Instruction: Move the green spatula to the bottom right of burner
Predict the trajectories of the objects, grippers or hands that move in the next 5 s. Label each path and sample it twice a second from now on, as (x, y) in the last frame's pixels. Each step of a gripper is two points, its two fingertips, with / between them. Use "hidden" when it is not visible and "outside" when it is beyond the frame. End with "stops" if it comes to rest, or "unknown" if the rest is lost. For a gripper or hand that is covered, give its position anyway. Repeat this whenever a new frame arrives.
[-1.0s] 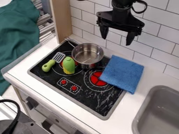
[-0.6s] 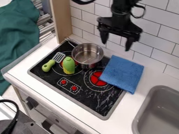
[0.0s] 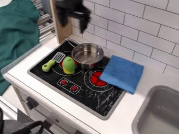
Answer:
green-handled spatula: (54, 62) (54, 62) (54, 62) (53, 61) (53, 61) (49, 59) (46, 44) (56, 29) (70, 60) (86, 72) (95, 81)
black robot gripper: (64, 26)/(82, 33) (41, 39)/(59, 45) (34, 57)/(52, 61) (37, 60)/(52, 64) (40, 63)/(53, 67) (40, 63)/(48, 66) (37, 47)/(46, 52) (45, 34)/(56, 39) (56, 65)/(69, 70) (75, 75)/(85, 80) (83, 83)/(93, 88)

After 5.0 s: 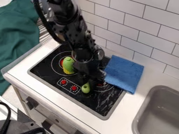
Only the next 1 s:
green-handled spatula: (95, 81) (87, 85) (85, 87)
black robot gripper: (83, 83)/(93, 88) (76, 88)/(86, 93) (71, 88)/(87, 94)

